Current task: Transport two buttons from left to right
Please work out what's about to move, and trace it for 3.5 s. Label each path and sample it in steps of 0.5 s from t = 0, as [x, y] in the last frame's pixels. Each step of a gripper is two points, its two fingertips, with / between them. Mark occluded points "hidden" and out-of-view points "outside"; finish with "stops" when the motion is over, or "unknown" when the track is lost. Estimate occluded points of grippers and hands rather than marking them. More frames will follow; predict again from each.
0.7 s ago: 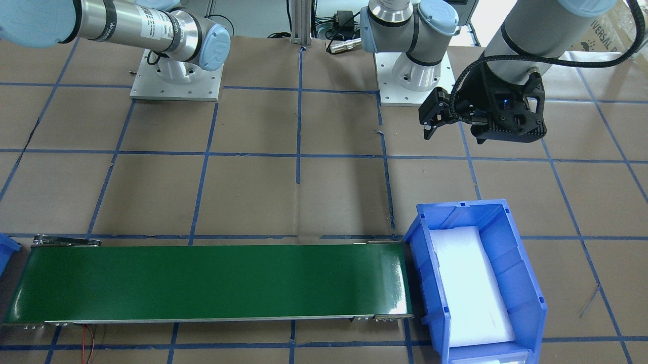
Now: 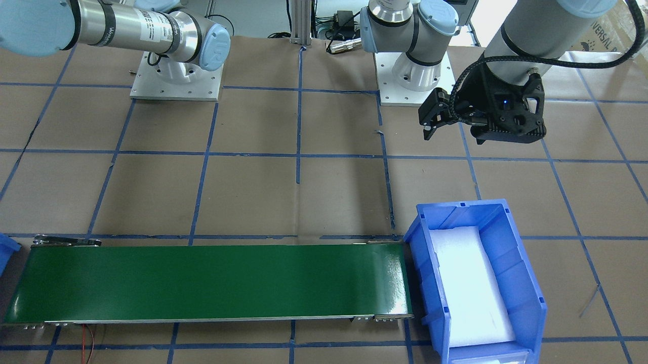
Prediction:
robot's right gripper: outside outside outside outside outside [80, 215]/[28, 226] [148, 124]/[89, 129] [158, 111]/[102, 115]

